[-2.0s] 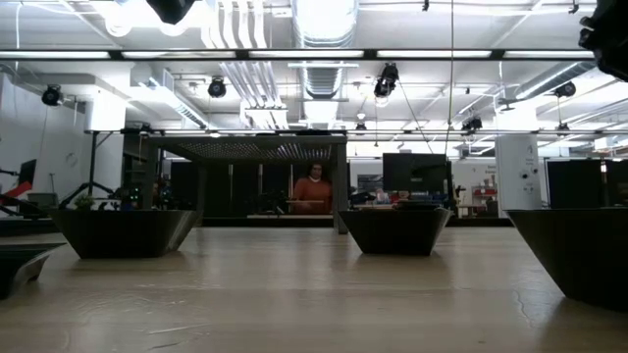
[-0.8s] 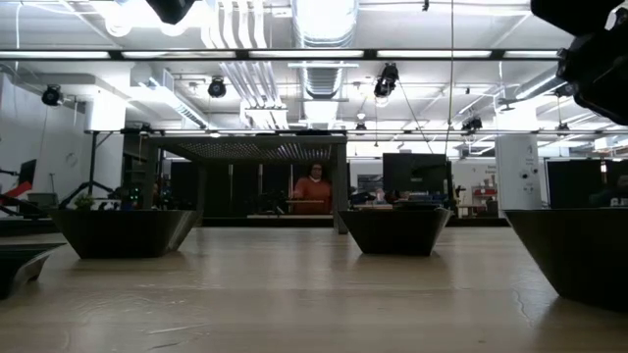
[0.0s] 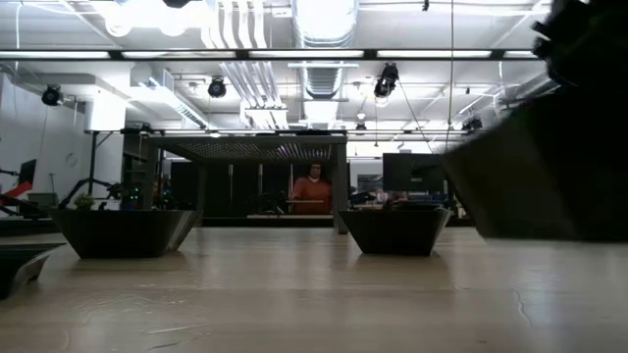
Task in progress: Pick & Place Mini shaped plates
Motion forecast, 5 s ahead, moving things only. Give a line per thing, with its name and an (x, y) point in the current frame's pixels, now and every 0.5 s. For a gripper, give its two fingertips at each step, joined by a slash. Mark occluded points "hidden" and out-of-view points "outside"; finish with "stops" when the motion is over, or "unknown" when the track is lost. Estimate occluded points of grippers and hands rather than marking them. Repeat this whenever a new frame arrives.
black square mini bowl: (543, 182) hidden hidden hidden hidden hidden hidden hidden hidden hidden (252, 26)

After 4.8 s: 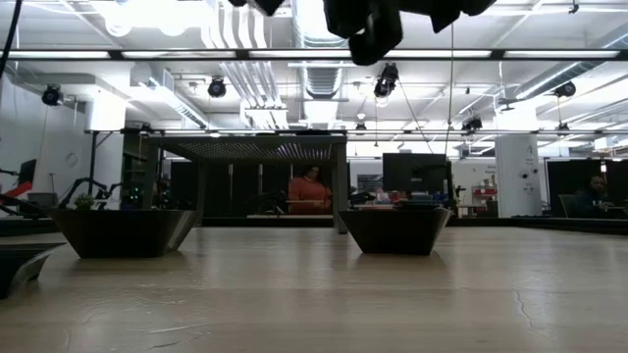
black square mini bowl: (265, 1) (234, 65) (217, 106) (222, 125) (220, 130) stops
robot's left gripper: outside (209, 25)/(209, 25) (212, 86)/(212, 86) (215, 113)/(215, 113) (215, 121)/(215, 122) (203, 108)/(202, 110) (215, 35)/(213, 27) (220, 23)/(218, 15) stops
robot's right gripper: outside outside outside outside outside outside (301, 12)/(316, 38) (383, 82)/(407, 102) (437, 139)/(464, 151) (448, 180)/(475, 189) (424, 214)/(450, 225)

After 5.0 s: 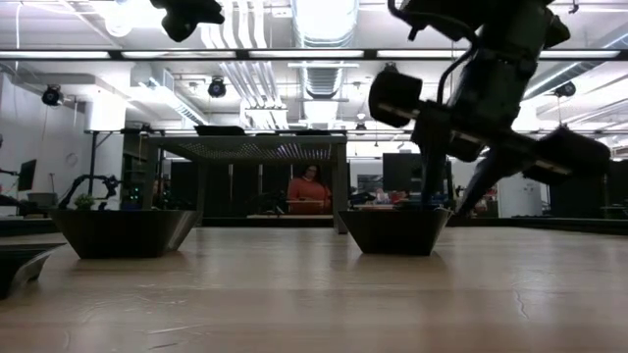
black square mini bowl: (394, 231) (388, 232) (356, 144) (323, 56) hidden hidden hidden hidden hidden hidden hidden
robot's left gripper: (222, 22)/(220, 13) (222, 22)/(220, 14) (221, 26)/(219, 18) outside outside outside outside outside outside outside outside
robot's right gripper: (424, 214)/(450, 225) (432, 223)/(442, 227) (426, 213)/(426, 213) (373, 82)/(373, 82) outside outside outside outside outside outside outside

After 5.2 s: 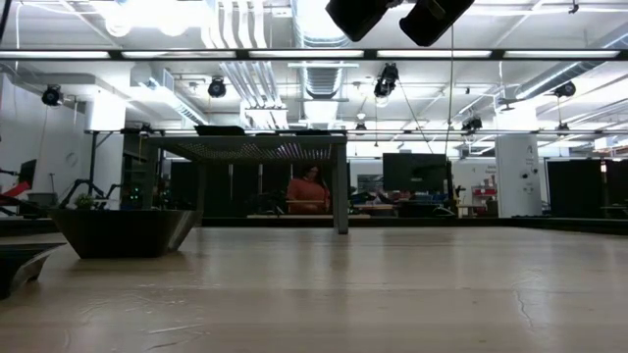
black square mini bowl: hidden hidden (255, 0) (237, 36) (228, 66) (225, 94) (221, 121) (221, 129) stops
robot's left gripper: outside outside outside outside (216, 58)/(216, 58) (218, 103)/(218, 103) (219, 123)/(219, 123) (219, 115)/(217, 117) (226, 73)/(226, 68) outside outside
robot's right gripper: outside outside outside (277, 10)/(289, 41) outside outside/(274, 2) outside/(273, 1) outside/(274, 3) outside/(275, 2) (386, 17)/(405, 46) (489, 57)/(511, 73)

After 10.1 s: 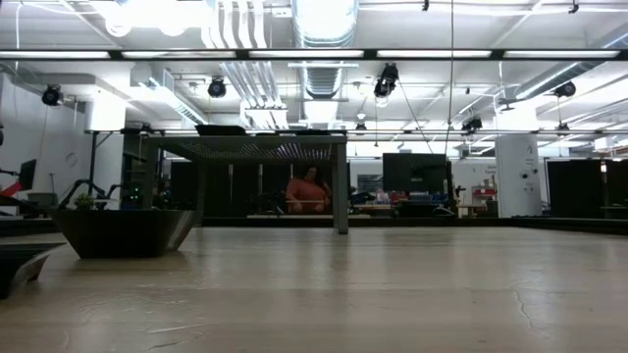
black square mini bowl: hidden hidden hidden hidden (213, 44) (210, 54) (212, 87) (223, 110) (225, 111) (227, 119) (223, 120)
robot's left gripper: outside outside outside outside outside (198, 59)/(198, 59) (200, 92)/(200, 92) (218, 111)/(218, 111) (215, 114)/(215, 114) (216, 119)/(216, 119) (214, 118)/(212, 119)

